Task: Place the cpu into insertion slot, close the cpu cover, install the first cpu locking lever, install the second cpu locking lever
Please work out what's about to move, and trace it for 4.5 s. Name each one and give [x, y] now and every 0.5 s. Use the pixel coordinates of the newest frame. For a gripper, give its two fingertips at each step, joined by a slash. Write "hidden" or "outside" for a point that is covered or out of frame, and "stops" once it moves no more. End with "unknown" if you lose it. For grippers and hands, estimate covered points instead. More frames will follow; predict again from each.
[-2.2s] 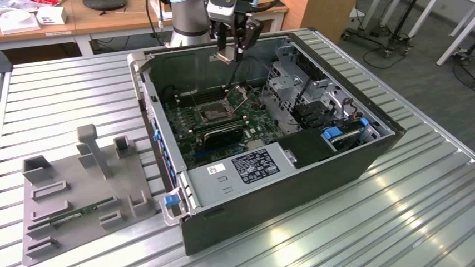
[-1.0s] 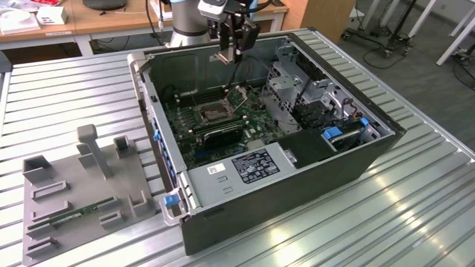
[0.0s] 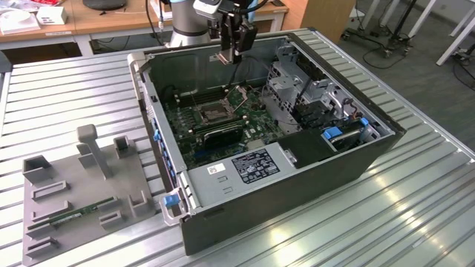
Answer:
silver square CPU chip: [229, 55] [229, 55] [227, 55] [224, 56] [221, 56] [221, 57] [221, 58] [221, 59] [221, 61] [221, 65]
black two-finger gripper: [226, 50]/[237, 62] [225, 50]/[236, 62] [223, 50]/[234, 63] [220, 51]/[231, 64] [218, 51]/[229, 65] [218, 51]/[229, 65] [219, 52]/[229, 66] [219, 54]/[229, 67] [220, 56]/[229, 70] [220, 59]/[229, 73]

